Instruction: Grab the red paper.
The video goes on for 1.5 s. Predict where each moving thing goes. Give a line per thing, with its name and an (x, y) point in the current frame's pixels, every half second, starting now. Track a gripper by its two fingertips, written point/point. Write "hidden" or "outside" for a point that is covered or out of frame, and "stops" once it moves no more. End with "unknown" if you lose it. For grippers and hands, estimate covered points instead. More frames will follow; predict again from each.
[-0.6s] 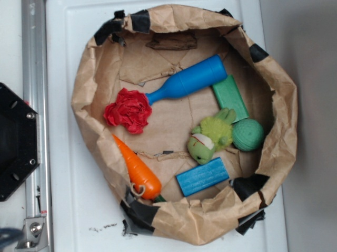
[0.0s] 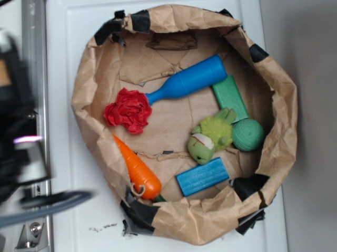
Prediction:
orange toy carrot: (140, 172) (139, 172) (133, 176) (146, 170)
crumpled red paper: (128, 111) hidden (119, 109) (118, 104)
robot's right gripper: (14, 80)/(28, 163) (157, 79)/(167, 138) (139, 84)/(134, 129) (133, 77)/(131, 112)

